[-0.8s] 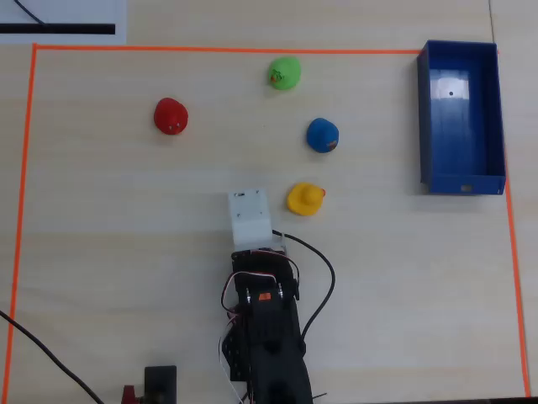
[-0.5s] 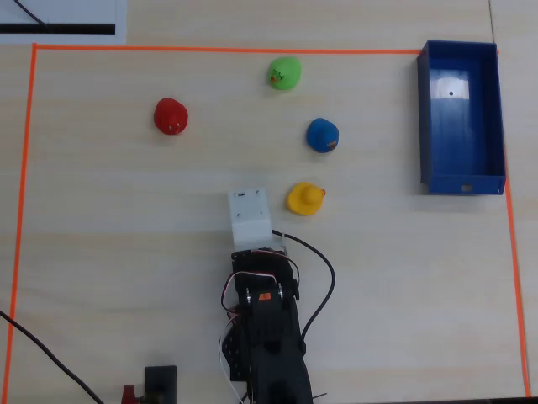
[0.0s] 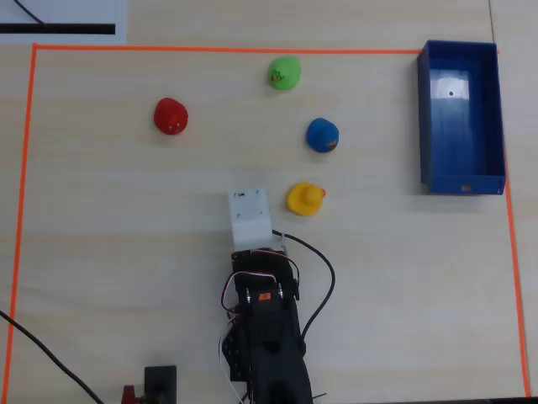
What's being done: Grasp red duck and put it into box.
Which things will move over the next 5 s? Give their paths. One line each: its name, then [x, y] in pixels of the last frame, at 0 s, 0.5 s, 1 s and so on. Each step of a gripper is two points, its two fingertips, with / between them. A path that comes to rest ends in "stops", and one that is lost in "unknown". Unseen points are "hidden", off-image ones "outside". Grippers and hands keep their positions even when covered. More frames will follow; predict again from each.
gripper: [257, 251]/[254, 251] [257, 251]/[254, 251] [259, 251]/[255, 251] [259, 251]/[254, 251] [257, 230]/[251, 231] [232, 168]/[190, 170] [212, 126]/[159, 127] [195, 115]/[142, 116] [191, 109]/[140, 110] [197, 109]/[152, 109] [201, 119]/[168, 121]

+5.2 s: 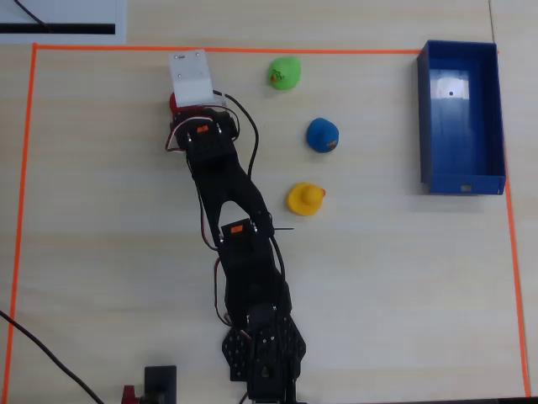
red duck: [186, 107] [187, 104] [192, 100] [263, 89] [334, 78] [388, 89] [430, 114] [472, 140] hidden [455, 151] [455, 151]
gripper: [205, 120]/[183, 122] [207, 110]/[177, 110] [209, 100]/[178, 103] [212, 100]/[202, 101] [287, 83]/[278, 80] [446, 98]/[440, 91] [468, 145]/[463, 138] [472, 145]/[465, 131] [473, 134]/[456, 90] [362, 88]/[362, 88] [258, 233]/[258, 233]

